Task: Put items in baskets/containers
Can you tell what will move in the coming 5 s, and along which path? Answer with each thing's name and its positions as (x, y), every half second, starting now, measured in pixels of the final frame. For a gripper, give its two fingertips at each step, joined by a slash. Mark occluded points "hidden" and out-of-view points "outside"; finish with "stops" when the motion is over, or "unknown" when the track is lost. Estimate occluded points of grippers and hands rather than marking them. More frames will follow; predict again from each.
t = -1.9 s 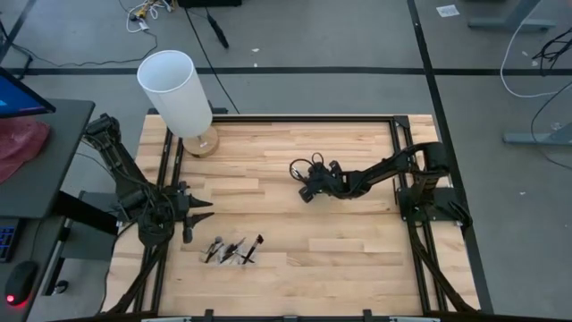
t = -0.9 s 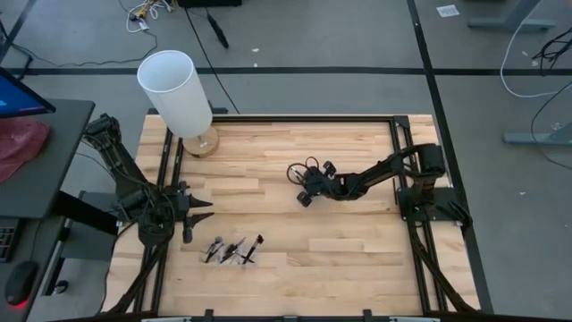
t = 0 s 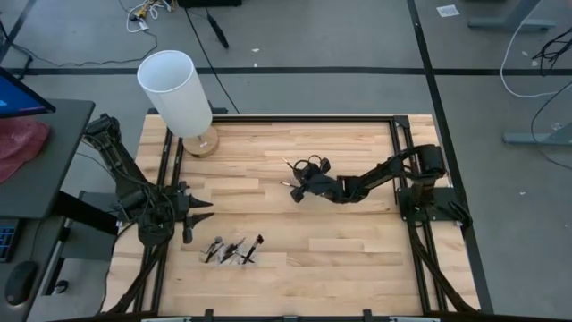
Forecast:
thin black makeup brush: (298, 172) (275, 191) (240, 225) (234, 232) (232, 234) (224, 248) (218, 260) (229, 250) (241, 239) (245, 245) (247, 250)
robot's left gripper: (213, 205)/(214, 213) (216, 205)/(218, 214) (228, 210)/(227, 228) (228, 228)/(224, 244) (228, 235)/(226, 245) (228, 240)/(228, 241) (214, 266)/(213, 267) (229, 249)/(229, 250) (241, 234)/(241, 236) (247, 240)/(247, 242) (248, 239)/(246, 245)
robot's right gripper: (295, 172)/(295, 172) (268, 188)/(268, 188) (241, 225)/(241, 225) (235, 233)/(235, 233) (235, 234)/(235, 233) (235, 236)/(235, 233) (243, 235)/(242, 227) (245, 239)/(244, 232) stops

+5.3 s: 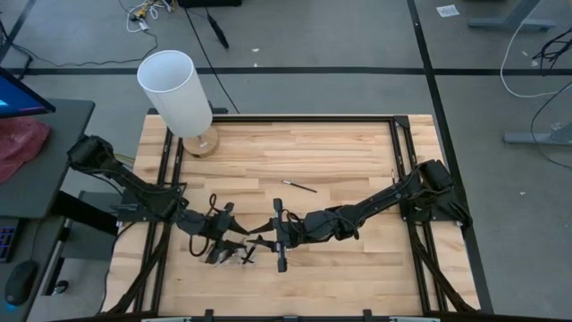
black makeup brush with silver ferrule: (299, 186) (299, 186) (299, 186) (299, 186) (299, 186) (294, 187) (285, 191) (265, 213) (254, 236) stops
robot's left gripper: (249, 235)/(247, 246) (248, 232)/(244, 245) (217, 201)/(216, 212) (218, 201)/(219, 211) (219, 201)/(219, 211) (219, 201)/(219, 211) (219, 201)/(220, 211) (227, 208)/(227, 218) (239, 228)/(237, 240) (242, 227)/(238, 243) (245, 238)/(242, 248)
robot's right gripper: (247, 241)/(247, 234) (248, 241)/(247, 235) (261, 218)/(262, 213) (287, 185)/(290, 181) (295, 189)/(299, 181) (296, 188)/(297, 187) (278, 187)/(278, 187) (256, 211)/(256, 211) (247, 236)/(247, 236) stops

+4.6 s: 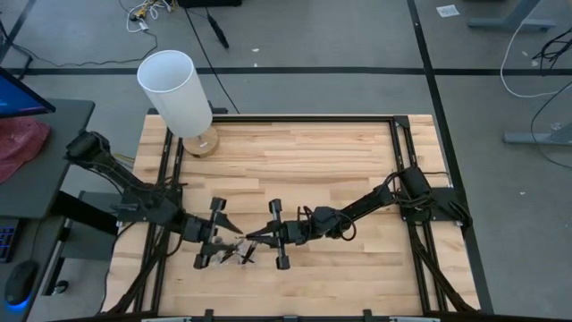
black makeup brush with silver ferrule: (254, 238) (254, 239) (239, 246) (226, 254) (220, 259) (225, 252) stops
robot's left gripper: (243, 233)/(239, 248) (244, 239)/(242, 246) (242, 243)/(242, 244) (219, 256)/(219, 256) (212, 253)/(212, 254) (219, 247)/(219, 248) (225, 246)/(225, 247) (226, 239)/(225, 241) (223, 233)/(223, 242) (211, 209)/(210, 217) (211, 201)/(211, 208)
robot's right gripper: (247, 239)/(247, 239) (247, 239)/(247, 239) (247, 239)/(247, 238) (250, 234)/(252, 220) (249, 233)/(251, 220) (249, 233)/(251, 221) (249, 233)/(251, 221) (249, 234)/(251, 221) (249, 233)/(251, 221) (267, 219)/(269, 210) (314, 215)/(313, 213)

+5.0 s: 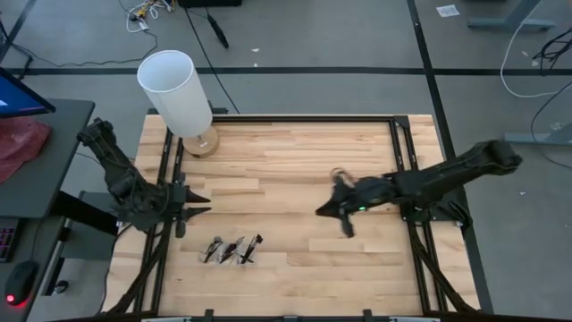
robot's left gripper: (211, 201)/(211, 208) (211, 199)/(212, 205) (212, 199)/(212, 205) (212, 197)/(212, 204) (211, 195)/(212, 202) (211, 195)/(212, 202) (212, 196)/(212, 201) (226, 213)/(226, 213) (214, 186)/(214, 186) (220, 195)/(220, 195) (221, 188)/(221, 188)
robot's right gripper: (314, 215)/(313, 213) (350, 203)/(350, 203) (361, 207)/(361, 207) (361, 205)/(361, 204) (371, 221)/(370, 220) (363, 203)/(363, 202) (358, 195)/(358, 194) stops

